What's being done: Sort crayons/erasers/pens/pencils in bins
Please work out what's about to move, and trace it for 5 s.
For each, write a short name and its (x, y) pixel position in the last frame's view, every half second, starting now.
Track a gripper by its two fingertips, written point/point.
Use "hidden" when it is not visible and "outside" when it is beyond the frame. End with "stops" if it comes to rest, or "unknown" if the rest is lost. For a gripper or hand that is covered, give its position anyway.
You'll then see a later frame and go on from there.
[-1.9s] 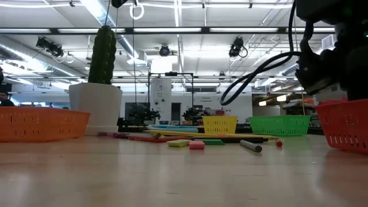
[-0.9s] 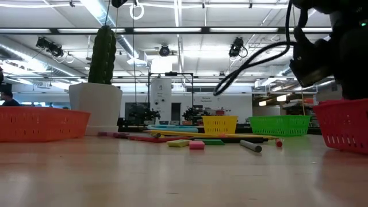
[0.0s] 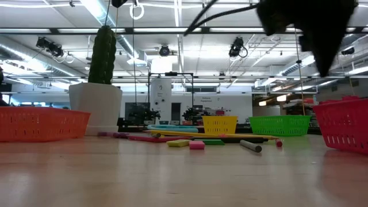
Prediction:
robot's right gripper: (317, 74)/(317, 78) (247, 91)/(252, 93) (239, 108)/(242, 110) (243, 124)/(246, 125) (239, 133)/(243, 132) (240, 133)/(243, 133) (240, 133)/(244, 133) (241, 135)/(245, 134) (248, 141)/(252, 140) stops

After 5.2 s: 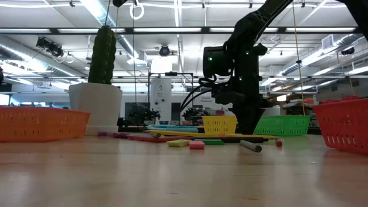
black pen: (254, 136) (254, 136) (254, 136) (254, 136) (254, 136) (255, 136) (255, 135) (258, 128) (272, 110) (291, 68) (347, 49)
robot's right gripper: (249, 142)/(251, 142) (248, 142)/(250, 142) (248, 140)/(250, 139) (245, 131)/(247, 131) (251, 135)/(254, 135) (261, 141)/(264, 140) (263, 142)/(265, 141) (257, 129)/(258, 129) (276, 112)/(277, 112) (296, 66)/(298, 67) outside

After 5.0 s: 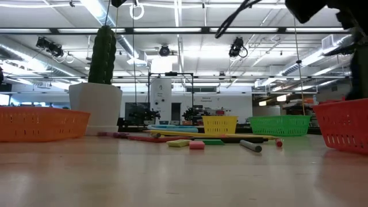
robot's left gripper: outside outside outside outside outside outside outside outside (150, 24)/(150, 21) (153, 64)/(154, 62) (154, 41)/(155, 38)
robot's right gripper: outside outside outside outside outside outside outside outside outside outside (336, 61)/(339, 69)

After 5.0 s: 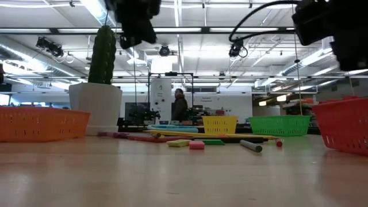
robot's left gripper: (154, 41)/(155, 38) (151, 8)/(152, 5) outside outside outside outside stops
robot's right gripper: (336, 61)/(339, 69) (238, 49)/(239, 55) (249, 104)/(248, 107) (237, 112)/(235, 114) (245, 121)/(242, 121) (246, 121)/(245, 121) (253, 134)/(251, 133) (250, 134)/(248, 133) (256, 143)/(254, 141) (256, 143)/(254, 141) (246, 135)/(245, 135)

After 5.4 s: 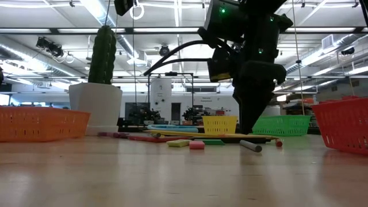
black pen: (229, 140) (227, 139) (225, 138) (218, 122) (224, 104) (239, 93) (286, 105) (282, 110) hidden hidden hidden
robot's left gripper: outside outside outside outside outside outside outside (153, 3)/(153, 2) stops
robot's right gripper: (244, 133)/(243, 133) (251, 143)/(249, 142) (243, 142)/(242, 141) (232, 125)/(232, 126) (239, 108)/(240, 108) (250, 92)/(251, 92) (287, 104)/(288, 104) (288, 110)/(289, 110) (286, 117)/(287, 117) (285, 120)/(285, 120) (283, 124)/(283, 124)

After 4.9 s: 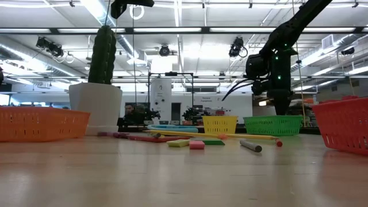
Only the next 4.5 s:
robot's left gripper: (153, 5)/(153, 4) (153, 5)/(153, 4) (153, 5)/(153, 4) (153, 6)/(153, 5) (157, 31)/(158, 30) (157, 91)/(161, 87) (163, 118)/(167, 115) (159, 136)/(162, 135) (163, 114)/(164, 115) (158, 125)/(158, 126)
robot's right gripper: (280, 122)/(280, 122) (289, 129)/(289, 128) (286, 126)/(288, 125) (275, 105)/(278, 105) (265, 95)/(268, 96) (268, 68)/(271, 70) (275, 53)/(278, 55) stops

